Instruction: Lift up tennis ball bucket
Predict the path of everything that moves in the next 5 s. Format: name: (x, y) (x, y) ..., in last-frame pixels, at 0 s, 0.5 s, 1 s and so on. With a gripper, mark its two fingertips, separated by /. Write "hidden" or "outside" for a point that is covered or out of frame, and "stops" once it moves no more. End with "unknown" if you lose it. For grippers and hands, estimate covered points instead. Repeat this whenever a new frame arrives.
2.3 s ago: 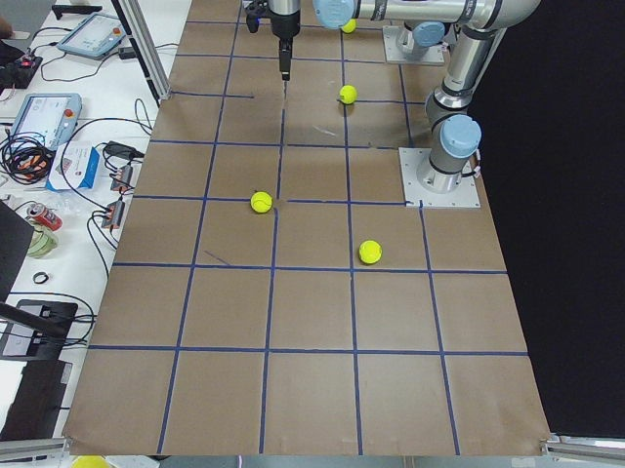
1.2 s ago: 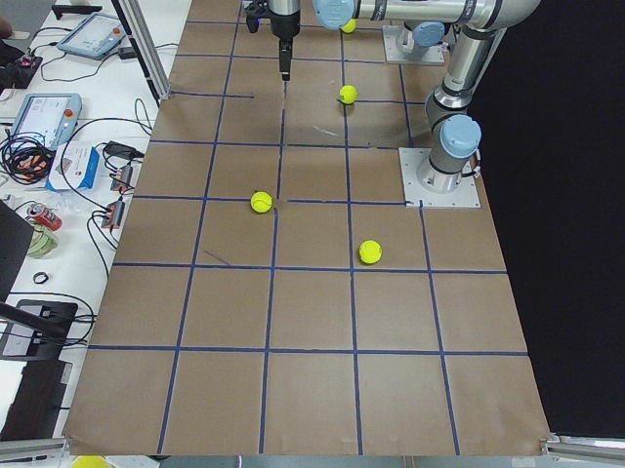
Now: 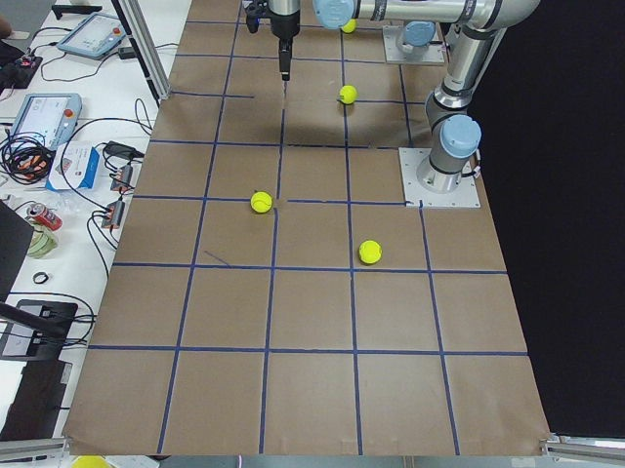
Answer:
clear tennis ball can with white and blue label: hidden hidden hidden hidden hidden hidden hidden (250, 6) (253, 30) (258, 64) (266, 80)
robot's right gripper: outside outside (254, 0)/outside (255, 3)/outside (257, 3)/outside (259, 7)/outside (261, 8)/outside (257, 5)/(257, 0) (255, 36)/(251, 32) (264, 74)/(257, 71) (282, 107)/(274, 105)

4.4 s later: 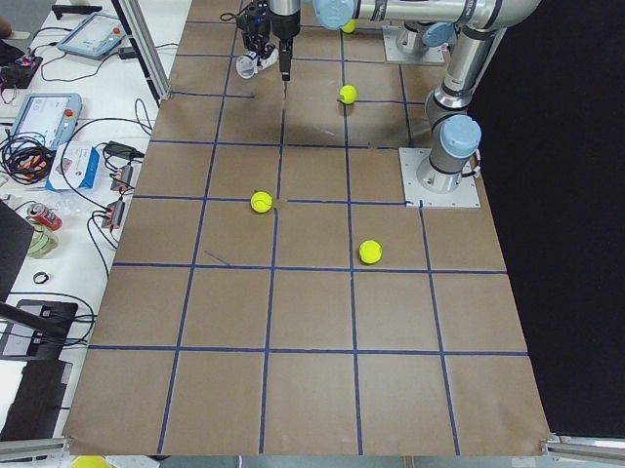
clear tennis ball can with white and blue label: (257, 61) (265, 77) (273, 93) (282, 109) (285, 110) (287, 109) (292, 110) (300, 111) hidden hidden hidden
robot's left gripper: (287, 80)/(288, 60) (287, 80)/(288, 60) (287, 80)/(288, 60) (287, 80)/(288, 60) (286, 79)/(288, 59) (286, 83)/(288, 61) (290, 100)/(293, 76) (279, 118)/(285, 94) (284, 120)/(288, 95) (291, 123)/(293, 99) (293, 117)/(293, 98)
robot's right gripper: (260, 68)/(254, 64) (281, 105)/(273, 102) (287, 111)/(275, 108) (292, 106)/(269, 99) (287, 58)/(267, 50) outside outside outside outside outside outside

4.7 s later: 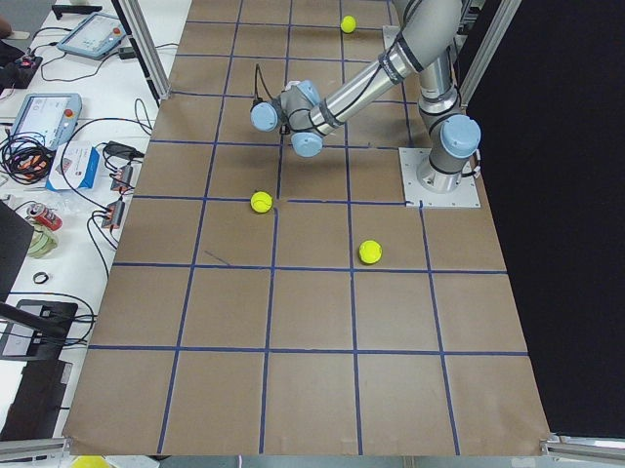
clear tennis ball can with white and blue label: hidden hidden hidden (283, 87) (268, 82) (253, 77) (241, 74) (242, 81) (244, 88) (243, 93) (243, 94)
robot's left gripper: (292, 122)/(294, 100) (292, 114)/(292, 101) (289, 105)/(289, 104) (275, 79)/(275, 77) (257, 57)/(257, 56) (248, 51)/(249, 50) (240, 53)/(240, 52) (242, 61)/(242, 60) (243, 67)/(243, 67) (243, 72)/(246, 69) (238, 72)/(249, 61)

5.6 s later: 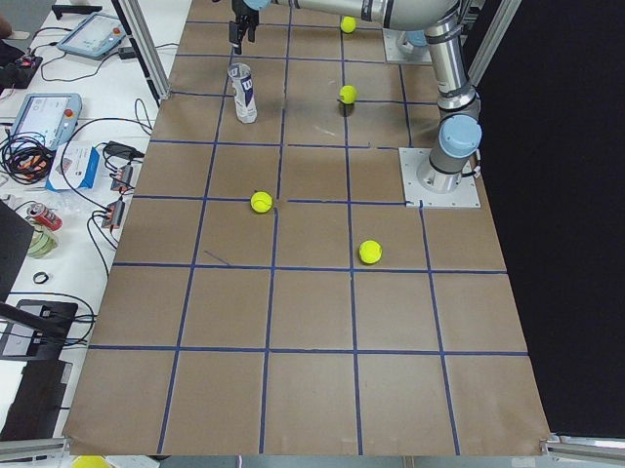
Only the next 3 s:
robot's left gripper: (239, 54)/(251, 43) (245, 54)/(255, 39) (270, 73)/(275, 54) (277, 79)/(279, 58) stops

